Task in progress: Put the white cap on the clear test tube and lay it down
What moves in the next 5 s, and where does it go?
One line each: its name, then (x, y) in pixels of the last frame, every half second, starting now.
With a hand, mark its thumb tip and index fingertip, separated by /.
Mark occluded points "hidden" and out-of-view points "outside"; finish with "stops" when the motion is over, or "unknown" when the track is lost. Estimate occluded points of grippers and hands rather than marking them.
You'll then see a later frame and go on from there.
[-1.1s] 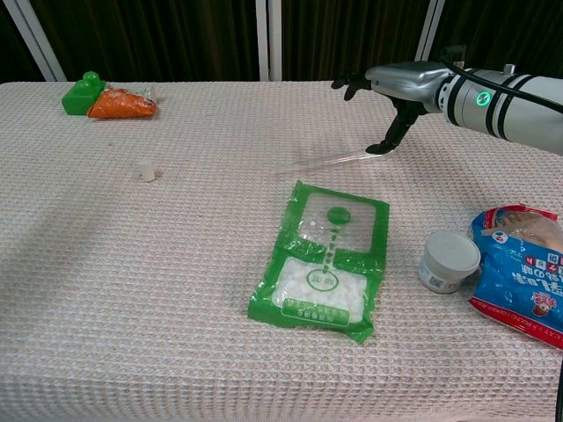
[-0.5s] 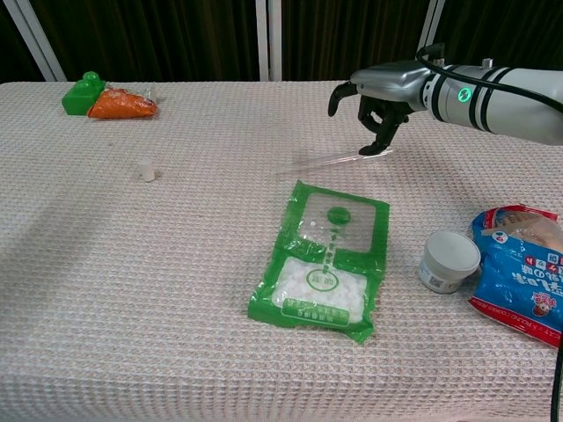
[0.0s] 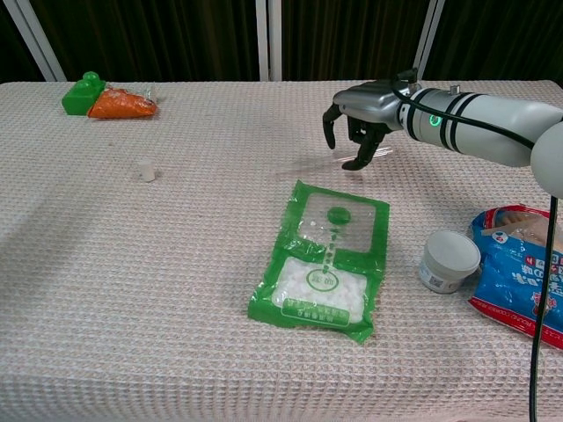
clear test tube: (334, 162) (334, 162) (335, 160) (337, 142) (375, 87) (417, 62) (421, 73) (421, 79) (409, 85) (339, 85) (281, 74)
small white cap: (147, 171) (147, 171) (147, 171) (147, 171) (147, 171) (147, 171) (147, 171) (147, 170) (143, 147) (151, 56) (184, 1)
left robot hand: outside outside outside outside outside (113, 159)/(131, 135) (142, 168)/(155, 154) (145, 167)/(155, 159) (140, 146)/(148, 138) (141, 55)/(153, 49) (166, 0)/(181, 0)
right robot hand: (344, 166)/(332, 147) (342, 165)/(335, 154) (344, 163)/(338, 154) (346, 146)/(341, 136) (387, 94)/(382, 82) (429, 70)/(424, 57) (432, 80)/(427, 68) (433, 87)/(427, 74) (420, 94)/(415, 82) (352, 99)/(348, 89) (296, 92)/(293, 83)

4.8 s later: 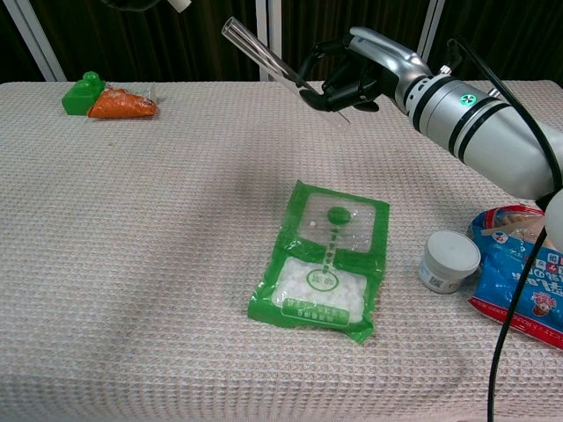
clear test tube: (287, 76) (274, 72) (269, 67) (264, 68) (259, 62) (258, 62) (281, 80) (313, 123) (308, 147) (305, 161) (305, 161)
small white cap: (178, 1) (192, 1) (198, 2) (200, 2) (200, 4) (194, 6) (216, 44) (249, 111) (246, 147) (244, 169) (244, 169)
left robot hand: (161, 0)/(176, 0) (173, 0)/(188, 0) (183, 0)/(194, 0) (188, 0)/(197, 0) (189, 3)/(197, 0) (187, 5)/(194, 0) (160, 2)/(167, 0) (103, 55)/(121, 4) (86, 61)/(106, 10) (77, 65)/(97, 14) outside
right robot hand: (302, 92)/(299, 84) (289, 90)/(287, 82) (284, 86)/(281, 77) (278, 84)/(276, 75) (274, 79)/(272, 70) (270, 76)/(269, 66) (297, 97)/(295, 86) (323, 131)/(320, 120) (321, 151)/(316, 119) (391, 123)/(398, 83) (500, 62)/(526, 31)

